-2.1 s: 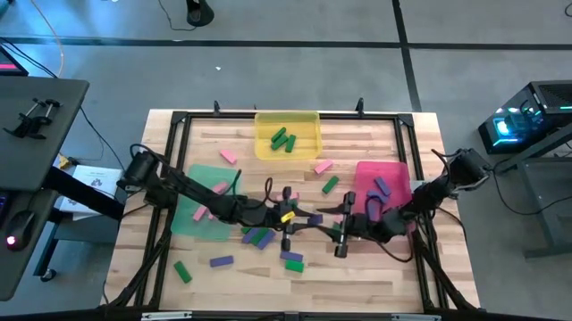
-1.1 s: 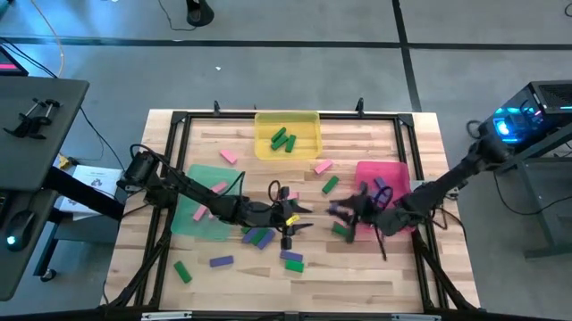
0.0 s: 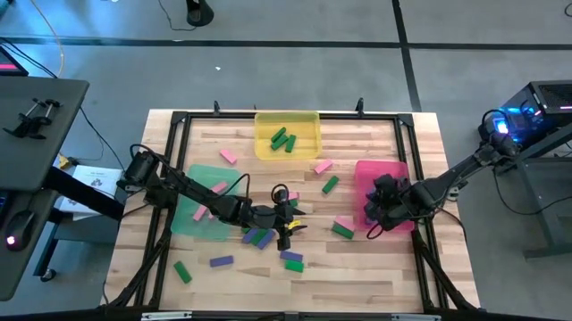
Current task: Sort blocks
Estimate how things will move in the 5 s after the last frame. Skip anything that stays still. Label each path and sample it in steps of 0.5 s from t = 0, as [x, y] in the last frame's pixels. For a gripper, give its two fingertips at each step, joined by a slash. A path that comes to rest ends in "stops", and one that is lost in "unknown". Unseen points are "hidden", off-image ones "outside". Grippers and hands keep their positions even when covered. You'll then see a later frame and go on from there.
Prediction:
purple block: [372, 202] [370, 212] stops
pink block: [344, 223] [344, 223] [344, 223] [344, 223] hidden hidden hidden hidden hidden [299, 228] [300, 226]
robot's left gripper: [306, 215]/[307, 226] [305, 215]/[306, 226] [305, 215]/[306, 226] [305, 216]/[306, 227] [298, 222]/[298, 233] [292, 222]/[293, 234] [285, 221]/[287, 233] [284, 220]/[286, 231] [291, 220]/[292, 232] [299, 219]/[299, 232] [300, 223]/[299, 237]
robot's right gripper: [370, 194]/[373, 191] [374, 205]/[379, 201] [364, 195]/[372, 187] [331, 224]/[333, 211] [334, 220]/[339, 209] [335, 220]/[341, 210] [338, 217]/[341, 211] [324, 210]/[326, 206] [299, 222]/[299, 217] [291, 231]/[291, 225] [291, 225]/[292, 219]

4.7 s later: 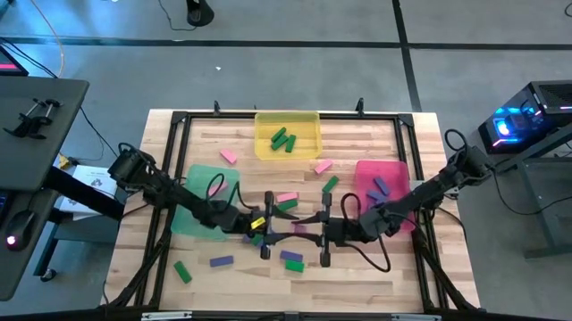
pink block: [299, 228] [300, 225] [299, 222] [296, 226] [286, 215] [233, 192] hidden hidden [206, 193] stops
robot's left gripper: [300, 220]/[299, 233] [301, 222]/[300, 235] [304, 218]/[302, 234] [304, 225]/[303, 233] [300, 216]/[301, 222] [230, 176]/[233, 180] [208, 192]/[212, 194] [205, 189]/[213, 195] [218, 178]/[227, 185] [271, 183]/[273, 196] [295, 224]/[296, 239]
robot's right gripper: [291, 229]/[291, 223] [291, 224]/[292, 218] [291, 223]/[292, 217] [290, 224]/[291, 219] [295, 223]/[297, 218] [318, 231]/[320, 223] [317, 229]/[320, 222] [318, 229]/[320, 222] [318, 229]/[321, 222] [318, 234]/[319, 227] [313, 234]/[314, 226]

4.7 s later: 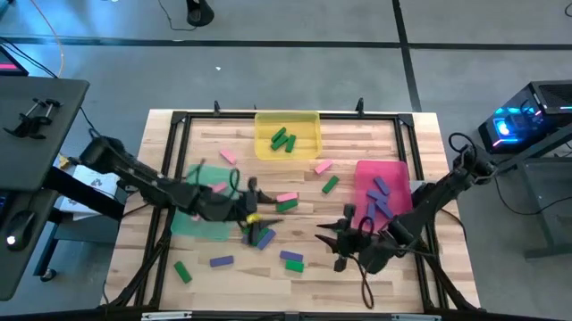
green block: [342, 231] hidden hidden hidden hidden hidden [292, 131] [299, 137] [308, 145] stops
robot's left gripper: [284, 204]/[285, 218] [299, 227]/[300, 241] [299, 227]/[300, 241] [298, 228]/[299, 242] [298, 228]/[299, 242] [298, 228]/[299, 242] [279, 231]/[281, 246] [266, 226]/[269, 241] [266, 226]/[269, 241] [261, 208]/[268, 221] [241, 159]/[250, 167]
robot's right gripper: [316, 234]/[317, 226] [311, 236]/[313, 225] [333, 235]/[335, 224] [337, 236]/[339, 226] [341, 234]/[341, 229] [308, 214]/[308, 209] [285, 141]/[287, 137] [292, 135]/[294, 132] [300, 142]/[304, 137] [296, 140]/[300, 131] [308, 219]/[308, 207]

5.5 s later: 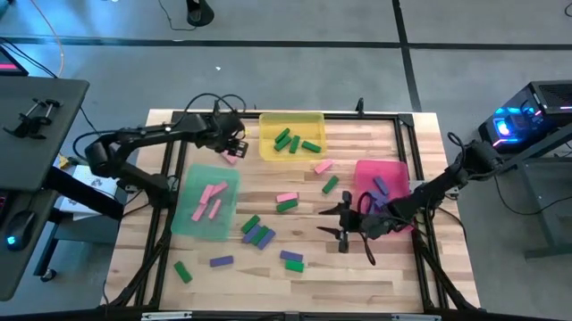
robot's left gripper: [224, 145]/[233, 149] [224, 154]/[236, 157] [227, 152]/[238, 155] [240, 151]/[246, 154] [244, 147]/[245, 153] [245, 146]/[244, 157] [242, 149]/[242, 159] [241, 147]/[242, 157] [242, 154]/[242, 164] [235, 151]/[235, 153] [238, 163]/[239, 165]

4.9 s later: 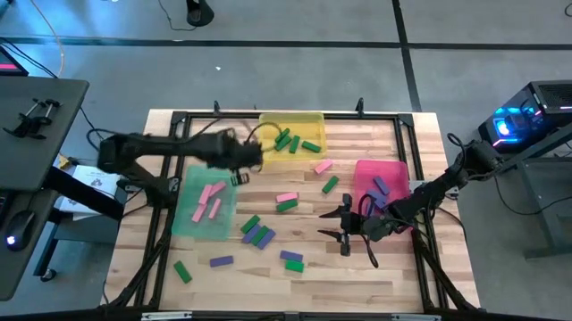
robot's left gripper: [239, 153]/[240, 156] [217, 198]/[220, 200] [206, 207]/[209, 209] [204, 200]/[212, 206] [234, 194]/[240, 202] [270, 219]/[269, 234] [279, 229]/[282, 242] [227, 271]/[231, 283] [200, 259]/[204, 271] [212, 255]/[214, 267] [223, 257]/[226, 268]

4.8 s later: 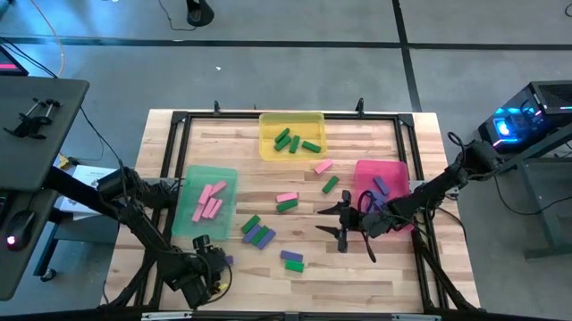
purple block: [222, 261] hidden hidden [298, 238] [301, 239] [321, 221] [364, 195] hidden hidden hidden hidden
robot's left gripper: [220, 256]/[223, 268] [230, 261]/[231, 265] [282, 247]/[282, 251] [301, 234]/[301, 238] [301, 236]/[301, 244] stops
robot's right gripper: [316, 225]/[317, 213] [316, 225]/[317, 213] [314, 248]/[311, 235] [298, 242]/[298, 229] [301, 244]/[301, 239] [319, 227]/[320, 223] [369, 189]/[372, 186] [384, 194]/[387, 191] [377, 191]/[382, 187] [375, 182]/[380, 177] [360, 188]/[365, 182]

